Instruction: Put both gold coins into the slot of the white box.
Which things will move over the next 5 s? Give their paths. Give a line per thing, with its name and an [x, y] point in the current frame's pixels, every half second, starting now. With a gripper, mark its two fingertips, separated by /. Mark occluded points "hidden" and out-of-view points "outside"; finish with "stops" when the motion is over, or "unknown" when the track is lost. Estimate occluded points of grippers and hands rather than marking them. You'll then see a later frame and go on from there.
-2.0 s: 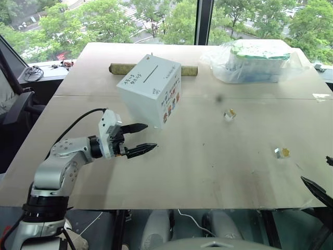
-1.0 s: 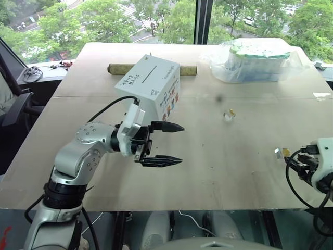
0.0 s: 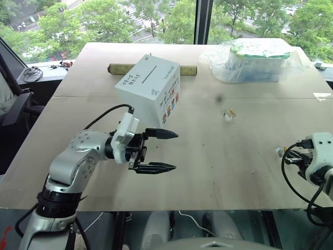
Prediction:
gold coin: [286, 153] [252, 129] [218, 106] [208, 100] [207, 99] [203, 93] [196, 85] [170, 59] [151, 52] hidden hidden
left gripper: [178, 136]/[176, 167] [190, 111]/[189, 135] [202, 86]/[202, 102] [207, 86]/[207, 97] [207, 92]/[207, 102] [202, 90]/[203, 96] [193, 83]/[195, 85] [168, 57]/[170, 59] [149, 57]/[152, 58] [151, 65]/[156, 68] [158, 65]/[169, 72]
right gripper: [288, 151]/[285, 153] [255, 127]/[252, 130] [222, 103]/[219, 108] [213, 97]/[209, 103] [212, 96]/[208, 103] [214, 92]/[207, 106] [217, 87]/[205, 110] [238, 82]/[223, 109] [255, 77]/[240, 107] [255, 79]/[240, 108] [254, 82]/[238, 108]

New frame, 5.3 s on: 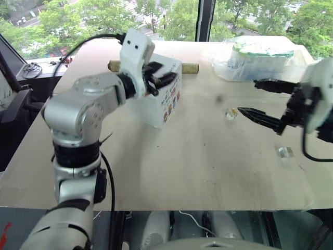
gold coin: [234, 112] [233, 112] [233, 112] [234, 100] [231, 87] [218, 85] [205, 84] [186, 78] [157, 69] [144, 68] hidden
left gripper: [163, 65]/[177, 74] [182, 104]/[189, 120] [182, 113]/[188, 129] [183, 109]/[190, 125] [185, 98]/[193, 109] [193, 93]/[198, 100] [200, 88]/[203, 91] [185, 82]/[188, 84] [156, 73]/[158, 74] [142, 71]/[145, 72] [143, 72]/[153, 76]
right gripper: [254, 83]/[237, 108] [241, 104]/[231, 110] [235, 109]/[231, 111] [237, 98]/[234, 100] [233, 86]/[230, 88] [222, 84]/[218, 87] [210, 82]/[206, 86] [221, 80]/[214, 91] [243, 79]/[232, 101] [254, 74]/[240, 105] [252, 73]/[237, 104]

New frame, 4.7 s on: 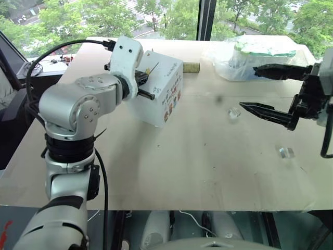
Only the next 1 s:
left gripper: [146, 74]/[148, 76] [142, 70]/[156, 76] [171, 116]/[178, 128]
right gripper: [253, 70]/[239, 103] [251, 74]/[236, 105] [290, 116]/[270, 136]

